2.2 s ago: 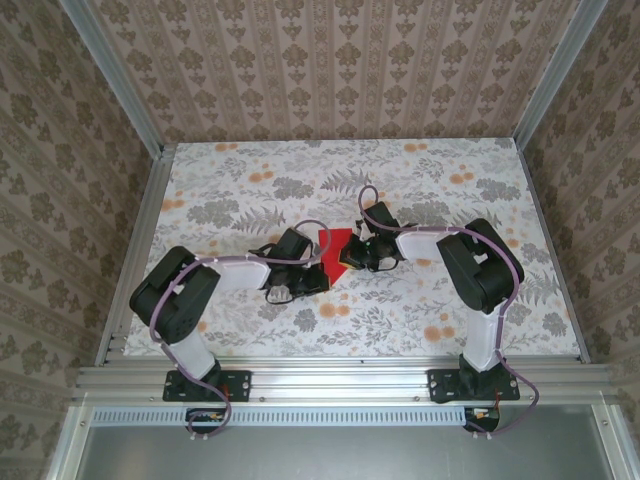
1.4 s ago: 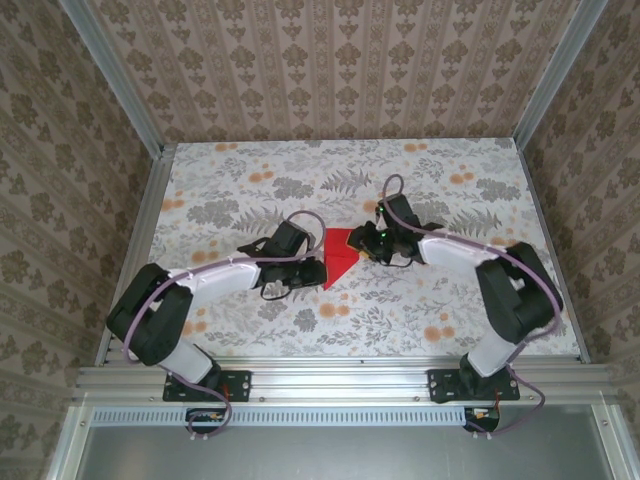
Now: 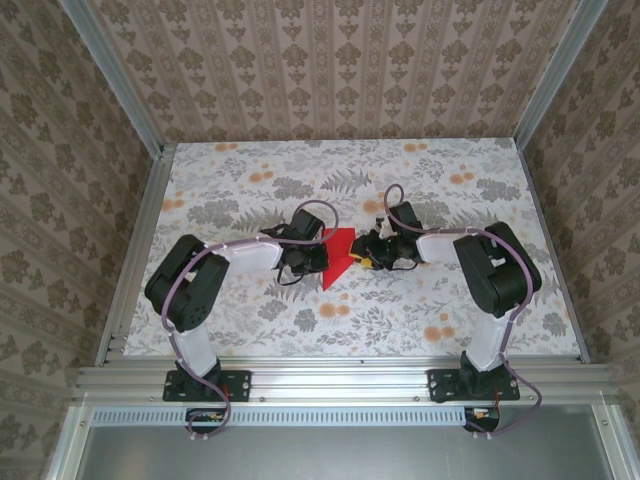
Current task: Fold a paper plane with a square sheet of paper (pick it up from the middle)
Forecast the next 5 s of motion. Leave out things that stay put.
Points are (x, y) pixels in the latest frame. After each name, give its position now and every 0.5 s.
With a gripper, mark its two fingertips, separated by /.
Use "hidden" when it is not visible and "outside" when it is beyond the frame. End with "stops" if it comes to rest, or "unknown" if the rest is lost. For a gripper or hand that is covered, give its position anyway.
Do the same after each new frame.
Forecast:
red paper sheet: (338, 253) (338, 253) (340, 253) (354, 252) (363, 254) (364, 255) (364, 255) (362, 253) (356, 250) (352, 249) (350, 249)
robot's left gripper: (321, 266)/(323, 265) (321, 266)/(322, 265) (320, 266)/(323, 265) (326, 263)/(338, 263) (343, 267)/(357, 270) (345, 273)/(358, 278) (345, 273)/(355, 278) (347, 274)/(351, 276) (346, 269)/(348, 269) (344, 269)/(344, 269) (342, 268)/(342, 268)
robot's right gripper: (350, 254)/(357, 260) (345, 251)/(350, 257) (341, 258)/(343, 260) (359, 260)/(359, 260) (367, 263)/(367, 263) (369, 267)/(369, 268) (366, 264)/(367, 264) (369, 254)/(377, 266) (365, 255)/(372, 262) (353, 246)/(359, 250) (353, 250)/(357, 252)

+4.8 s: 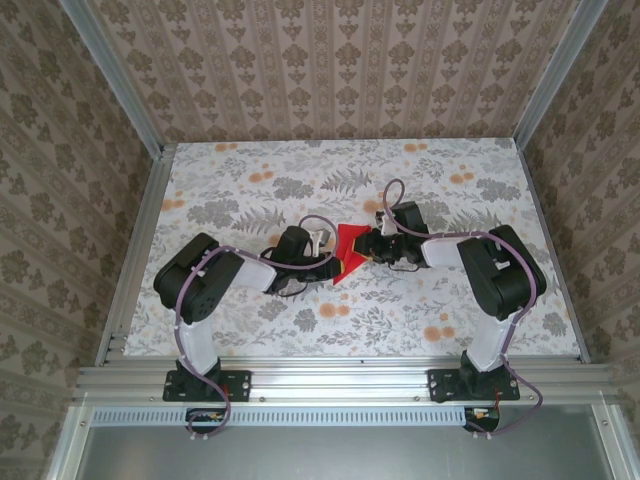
robot's left gripper: (342, 268)/(342, 268) (341, 268)/(343, 268) (341, 261)/(348, 260) (342, 260)/(348, 259) (346, 259)/(348, 259) (346, 261)/(349, 261) (341, 262)/(349, 260) (329, 263)/(338, 261) (333, 264)/(342, 262) stops

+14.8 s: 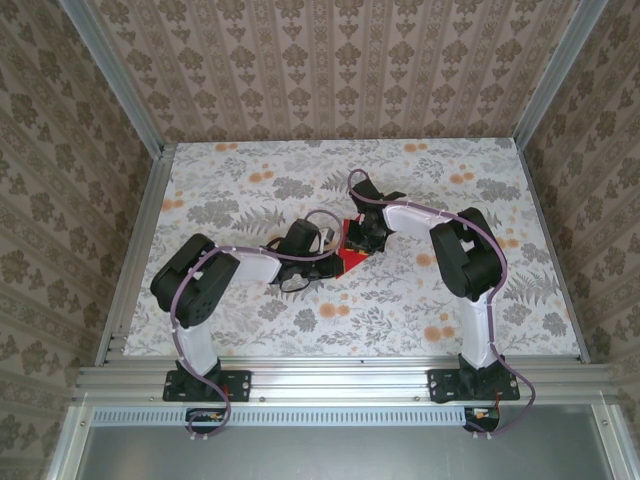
robot's left gripper: (342, 269)/(343, 269) (343, 271)/(345, 270) (340, 267)/(343, 267) (338, 268)/(341, 268) (338, 269)/(340, 269) (331, 278)/(332, 278) (338, 266)/(339, 266) stops
robot's right gripper: (351, 251)/(360, 254) (352, 251)/(360, 255) (352, 251)/(361, 255) (352, 251)/(361, 255) (352, 252)/(361, 255) (352, 252)/(361, 255) (352, 252)/(361, 255) (350, 251)/(360, 255) (356, 239)/(369, 245) (344, 247)/(346, 248) (344, 254)/(345, 254)

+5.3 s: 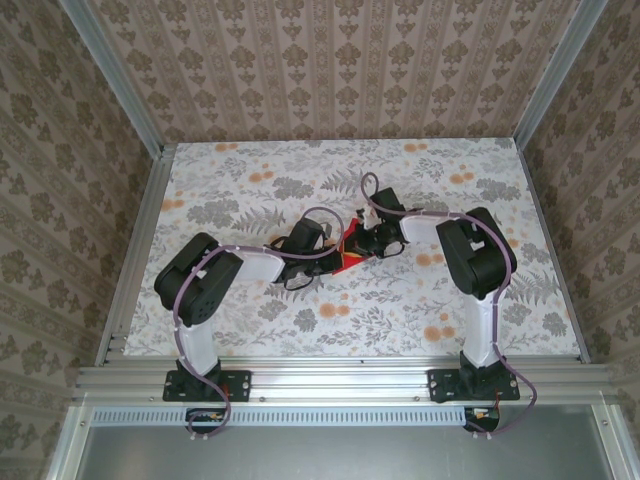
robot's left gripper: (339, 263)/(340, 263) (339, 264)/(339, 264) (339, 264)/(339, 264) (339, 265)/(340, 265) (340, 266)/(340, 266) (340, 266)/(340, 266) (340, 266)/(340, 266) (340, 268)/(341, 268) (340, 269)/(340, 269) (333, 283)/(333, 283) (319, 273)/(328, 272)
robot's right gripper: (345, 251)/(346, 252) (353, 242)/(354, 242) (367, 231)/(369, 232) (383, 216)/(385, 217) (369, 209)/(372, 210) (347, 249)/(348, 250) (363, 235)/(365, 236) (361, 227)/(363, 228) (349, 250)/(351, 251) (347, 249)/(349, 250) (347, 231)/(356, 236)

